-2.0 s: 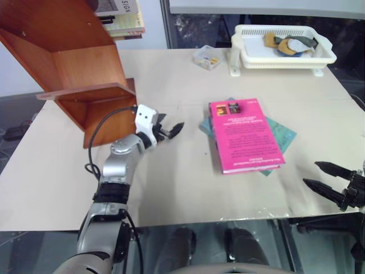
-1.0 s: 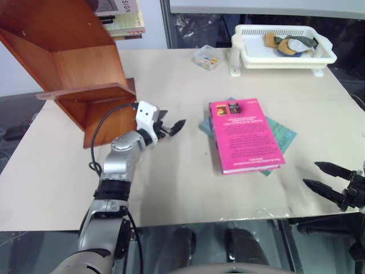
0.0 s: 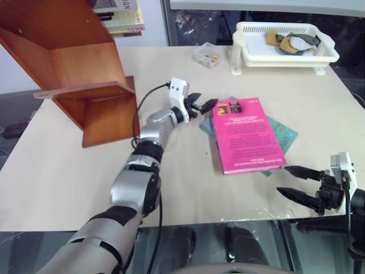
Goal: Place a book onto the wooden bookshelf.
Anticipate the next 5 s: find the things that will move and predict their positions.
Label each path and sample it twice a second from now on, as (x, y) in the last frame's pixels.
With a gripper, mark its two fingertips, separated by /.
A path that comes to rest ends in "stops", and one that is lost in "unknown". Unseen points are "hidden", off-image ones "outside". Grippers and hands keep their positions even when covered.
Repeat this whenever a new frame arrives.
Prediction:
left gripper: (201, 94)/(218, 99) (217, 94)/(234, 98) (215, 98)/(229, 103) (209, 98)/(224, 103) (209, 103)/(222, 110) (211, 104)/(224, 112) (212, 102)/(226, 111) (209, 111)/(221, 124) (204, 127)/(212, 145) (198, 131)/(207, 150) (192, 133)/(202, 151)
right gripper: (284, 167)/(276, 188) (281, 164)/(270, 183) (282, 163)/(271, 181) (283, 162)/(272, 179) (286, 159)/(272, 176) (286, 159)/(273, 176) (285, 159)/(272, 175) (288, 153)/(274, 169) (295, 147)/(278, 162) (296, 145)/(279, 159) (297, 142)/(279, 155)

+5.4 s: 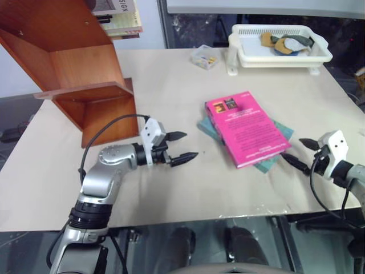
pink hardcover book: (246, 129) (246, 129) (247, 130) (248, 135) (247, 141) (247, 143) (247, 143) (248, 143) (245, 145) stops
left gripper: (187, 134)/(198, 153) (186, 135)/(198, 154) (186, 134)/(198, 153) (190, 136)/(201, 155) (196, 140)/(207, 159) (205, 143)/(217, 161) (213, 149)/(224, 167) (221, 155)/(230, 174) (224, 159)/(233, 179) (225, 160)/(234, 178) (220, 152)/(230, 160)
right gripper: (298, 139)/(280, 152) (289, 114)/(274, 132) (260, 115)/(248, 131) (253, 122)/(244, 140) (251, 128)/(246, 147) (256, 119)/(249, 137) (259, 117)/(247, 132) (261, 115)/(246, 127) (256, 115)/(241, 127) (253, 114)/(239, 126) (252, 114)/(238, 129)

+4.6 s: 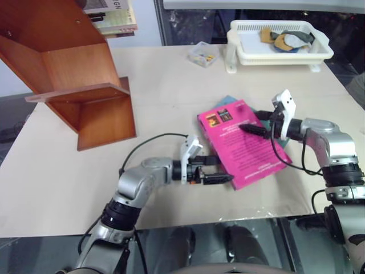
pink hardcover book: (243, 144) (243, 146) (242, 147) (242, 148) (242, 148) (242, 148) (244, 148) (243, 152) (239, 149) (234, 126) (237, 91)
left gripper: (225, 160)/(234, 177) (219, 151)/(229, 156) (213, 144)/(220, 141) (208, 136)/(215, 126) (214, 137)/(221, 126) (215, 135)/(220, 127) (216, 137)/(220, 129) (216, 136)/(221, 128) (213, 134)/(217, 126) (212, 112)/(217, 104) (222, 79)/(230, 77)
right gripper: (253, 114)/(238, 126) (252, 115)/(238, 129) (250, 116)/(237, 130) (250, 116)/(237, 131) (250, 116)/(237, 131) (250, 116)/(237, 131) (254, 116)/(241, 131) (287, 126)/(283, 147) (284, 144)/(286, 169) (289, 150)/(294, 175) (298, 144)/(302, 169)

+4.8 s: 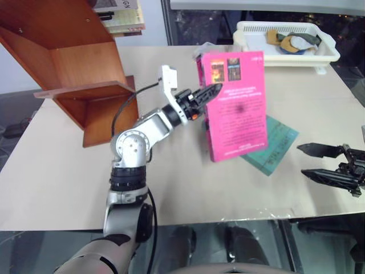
pink hardcover book: (234, 104) (243, 72) (234, 55) (197, 55) (184, 50) (168, 49) (144, 49) (120, 44) (90, 48) (66, 58) (57, 61)
left gripper: (216, 91)/(222, 85) (230, 60)/(242, 66) (242, 52)/(249, 63) (220, 51)/(219, 65) (212, 44)/(210, 60) (200, 41)/(197, 59) (180, 38)/(178, 57) (158, 30)/(159, 51) (128, 32)/(131, 55) (105, 42)/(109, 65) (97, 45)/(100, 68)
right gripper: (297, 147)/(301, 171) (301, 140)/(304, 164) (299, 131)/(301, 153) (303, 112)/(307, 131) (296, 110)/(299, 127) (290, 108)/(291, 122) (283, 104)/(284, 118) (279, 101)/(279, 115) (276, 99)/(275, 113) (274, 84)/(277, 98) (277, 71)/(286, 86)

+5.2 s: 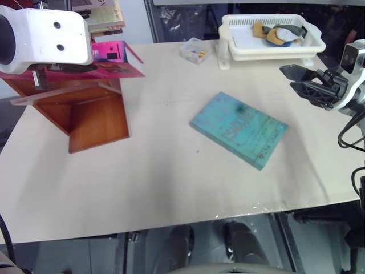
pink hardcover book: (56, 61) (50, 71) (46, 75) (51, 78) (59, 82) (60, 81) (60, 81) (63, 81) (64, 80) (70, 77) (73, 72)
left gripper: (95, 45)/(98, 67) (86, 49)/(90, 73) (80, 53)/(85, 77) (72, 51)/(80, 83) (63, 51)/(76, 89) (76, 48)/(88, 86) (93, 43)/(104, 80) (157, 41)/(167, 75) (200, 62)/(212, 91) (189, 81)/(207, 92) (166, 75)/(188, 79)
right gripper: (279, 68)/(290, 84) (278, 73)/(286, 88) (280, 74)/(289, 87) (281, 74)/(289, 87) (283, 74)/(290, 88) (283, 74)/(290, 88) (284, 74)/(290, 88) (285, 74)/(291, 88) (287, 75)/(294, 88) (294, 79)/(301, 93) (296, 85)/(304, 99)

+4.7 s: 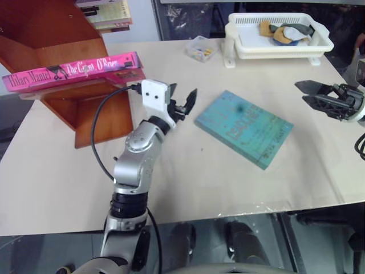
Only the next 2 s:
pink hardcover book: (74, 75) (72, 70) (71, 65) (75, 70) (79, 77)
left gripper: (177, 83)/(197, 88) (159, 69)/(182, 74) (141, 55)/(167, 59) (147, 95)/(169, 101) (153, 146)/(171, 154)
right gripper: (294, 84)/(302, 98) (297, 86)/(305, 100) (301, 89)/(309, 103) (303, 113)/(309, 128) (305, 144)/(311, 159)

